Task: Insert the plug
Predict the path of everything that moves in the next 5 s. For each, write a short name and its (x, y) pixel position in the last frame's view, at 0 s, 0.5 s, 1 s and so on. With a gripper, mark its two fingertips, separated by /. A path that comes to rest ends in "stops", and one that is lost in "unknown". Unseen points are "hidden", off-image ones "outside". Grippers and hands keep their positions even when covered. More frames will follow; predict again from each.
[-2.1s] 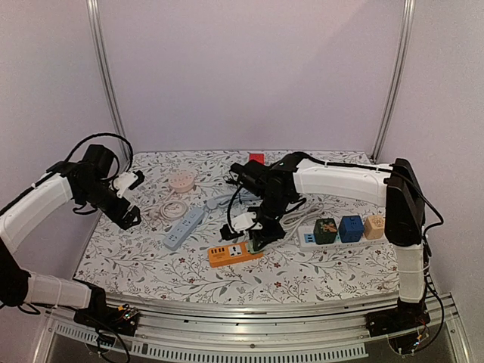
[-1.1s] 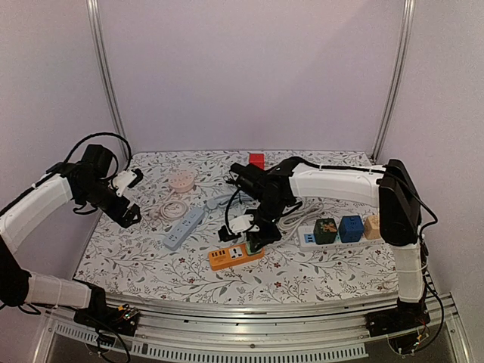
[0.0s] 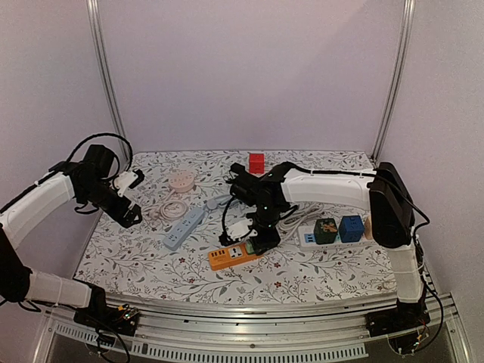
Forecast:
black corded power adapter: (237, 169) (237, 169) (237, 169) (237, 169) (238, 168) (231, 164) (207, 154) (216, 150) (200, 134) stops
robot's left gripper: (120, 205)/(141, 221) (123, 203)/(143, 219) (167, 170)/(183, 185) (219, 170)/(235, 180) (226, 180)/(237, 185) (231, 178)/(232, 178) (216, 119)/(216, 119) (205, 107)/(206, 107) (193, 84)/(193, 85) stops
robot's right gripper: (259, 255)/(255, 242) (252, 243)/(248, 222) (258, 165)/(270, 154) (258, 187)/(273, 181) (261, 193)/(275, 187) (262, 194)/(276, 188) (264, 178)/(277, 172) (240, 183)/(248, 161) (281, 164)/(282, 144) (250, 135)/(257, 111) (212, 155)/(214, 130)

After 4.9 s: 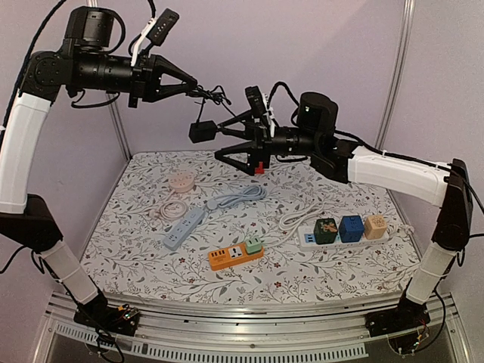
black corded power adapter: (203, 132) (209, 141) (209, 152) (217, 166) (201, 186) (193, 191) (189, 196) hidden (226, 250) (225, 256) (228, 250)
robot's left gripper: (196, 85)/(196, 85) (197, 89)/(197, 90) (197, 88)/(198, 98) (139, 130)/(139, 179) (180, 185)/(176, 208) (189, 186)/(187, 197) (188, 194)/(186, 199) (206, 191)/(204, 200) (223, 242)/(223, 248) (223, 252)/(225, 258) (225, 248)/(227, 254)
robot's right gripper: (216, 154)/(218, 129) (207, 151)/(208, 141) (210, 155)/(209, 150) (223, 172)/(225, 173) (205, 190)/(206, 193) (193, 193)/(195, 196) (202, 191)/(210, 203) (267, 192)/(291, 194) (281, 205)/(305, 203) stops

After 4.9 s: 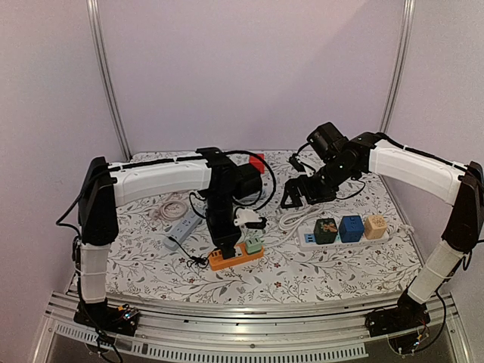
black corded power adapter: (228, 250) (229, 250) (234, 248) (235, 249) (235, 250) stops
robot's left gripper: (225, 247)/(227, 253) (227, 247)/(229, 253) (232, 245)/(234, 251) (232, 245)/(234, 251) (231, 249)/(234, 255) (231, 249)/(236, 264) (235, 210)/(240, 240) (154, 190)/(170, 209) (149, 210)/(166, 228) stops
robot's right gripper: (282, 207)/(306, 203) (282, 207)/(307, 204) (282, 207)/(307, 203) (283, 206)/(307, 202) (284, 206)/(308, 202) (284, 208)/(308, 204) (285, 204)/(308, 198) (256, 239)/(258, 209) (251, 258)/(242, 231) (252, 252)/(249, 242) (257, 251)/(255, 244)

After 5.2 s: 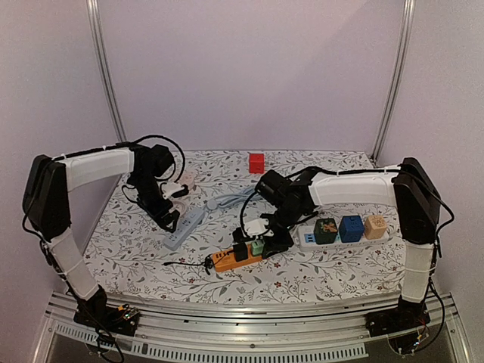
light blue power strip: (184, 228) (189, 232) (192, 234) (193, 236) (195, 237) stops
red cube adapter: (256, 163) (256, 163) (256, 163) (255, 163) (254, 163) (253, 163) (249, 162) (245, 161) stops
robot's left gripper: (157, 216)/(174, 232) (173, 232)/(186, 244) (184, 240)/(190, 249) (195, 211)/(204, 224) (201, 167)/(217, 176) (196, 172)/(212, 178) (203, 160)/(220, 167) (211, 148)/(228, 158) (234, 152)/(248, 169) (233, 151)/(245, 169) (228, 154)/(241, 168)
robot's right gripper: (264, 257)/(259, 244) (264, 237)/(258, 206) (263, 155)/(285, 143) (264, 138)/(286, 141) (257, 147)/(273, 158) (252, 150)/(265, 162) (237, 160)/(247, 169) (243, 164)/(254, 170) (265, 137)/(281, 143) (259, 134)/(266, 141) (251, 154)/(254, 160)

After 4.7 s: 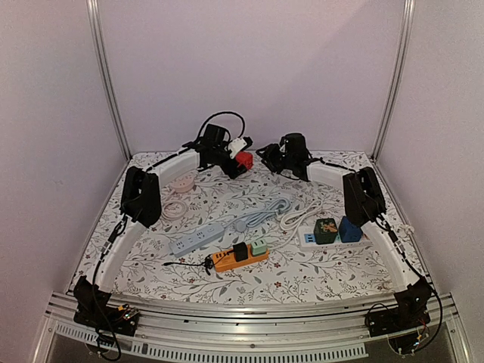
robot's left gripper: (232, 154)/(245, 170) (224, 153)/(237, 165) (223, 153)/(237, 165) (223, 153)/(237, 165) (223, 153)/(237, 165) (222, 152)/(236, 164) (221, 147)/(235, 160) (221, 147)/(235, 160) (220, 151)/(234, 164) stops
robot's right gripper: (257, 151)/(261, 158) (247, 157)/(250, 161) (248, 159)/(250, 162) (253, 152)/(256, 156) (253, 161)/(254, 163) (249, 160)/(251, 162) (246, 164)/(247, 165) (247, 166)/(247, 166) (250, 162)/(251, 163) (251, 158)/(252, 160) (252, 156)/(253, 158)

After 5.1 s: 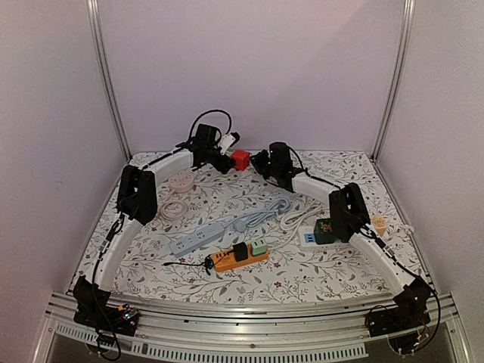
robot's left gripper: (220, 151)/(234, 164) (220, 151)/(234, 164) (220, 151)/(234, 164) (220, 151)/(234, 164) (220, 151)/(234, 164) (219, 148)/(234, 161) (217, 148)/(232, 160) (215, 146)/(230, 158) (215, 133)/(231, 148) (221, 133)/(234, 150) (228, 147)/(239, 161)
robot's right gripper: (251, 157)/(253, 159) (250, 158)/(251, 160) (250, 161)/(251, 162) (250, 161)/(250, 161) (250, 161)/(250, 161) (248, 162)/(248, 162) (247, 165)/(247, 165) (251, 146)/(253, 149) (250, 157)/(253, 162) (247, 158)/(250, 162) (244, 161)/(244, 161)

